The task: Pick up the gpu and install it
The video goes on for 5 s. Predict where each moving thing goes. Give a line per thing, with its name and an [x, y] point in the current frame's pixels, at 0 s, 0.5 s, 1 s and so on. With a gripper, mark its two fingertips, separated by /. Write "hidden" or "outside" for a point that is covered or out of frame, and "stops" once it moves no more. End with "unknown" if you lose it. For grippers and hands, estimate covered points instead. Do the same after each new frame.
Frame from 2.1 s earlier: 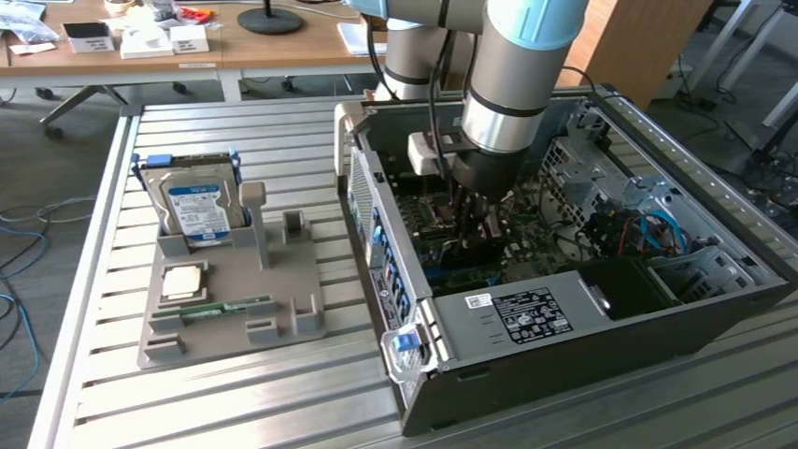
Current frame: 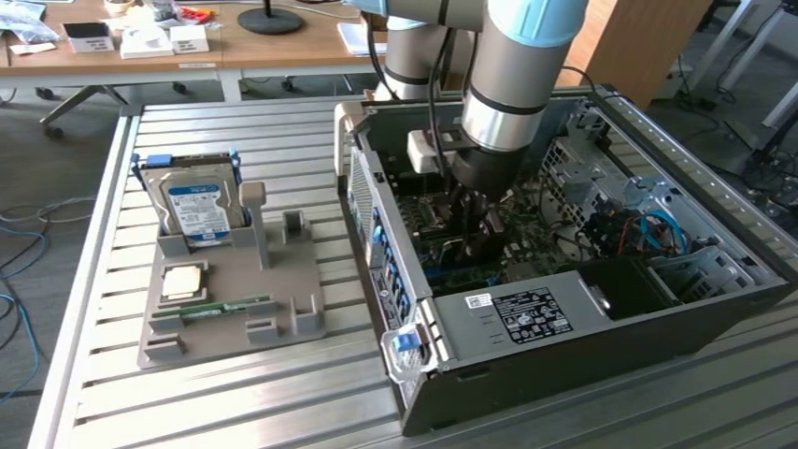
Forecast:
gripper: [455, 232]/[466, 259] [456, 227]/[468, 254] [459, 218]/[471, 246] [462, 208]/[474, 236] [465, 198]/[478, 226] [468, 187]/[481, 215] [469, 182]/[483, 209] stops

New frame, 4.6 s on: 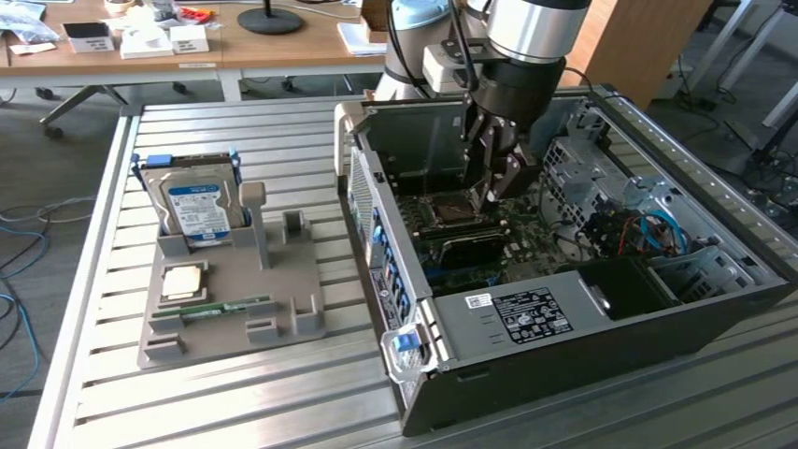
gripper: [470, 182]/[486, 209] [470, 182]/[486, 209] [470, 181]/[486, 209] [468, 173]/[490, 213] [468, 170]/[492, 213] [469, 176]/[488, 211] [471, 183]/[485, 208] [473, 189]/[481, 204] [476, 195]/[478, 198] stops

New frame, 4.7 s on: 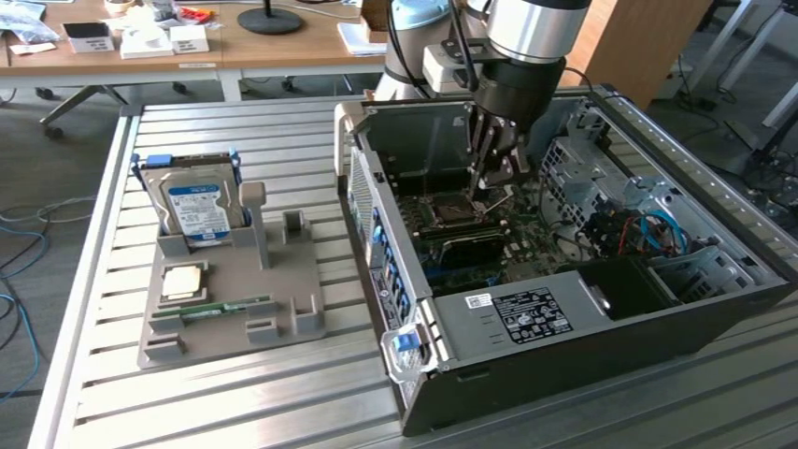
gripper: [477, 196]/[477, 197] [476, 199]/[476, 199] [474, 205]/[475, 205] [473, 210]/[473, 210] [471, 215]/[471, 215] [469, 220]/[469, 220] [468, 223]/[468, 223] [467, 221]/[467, 222] [465, 222]/[465, 222] [463, 227]/[463, 227] [462, 229]/[462, 229]

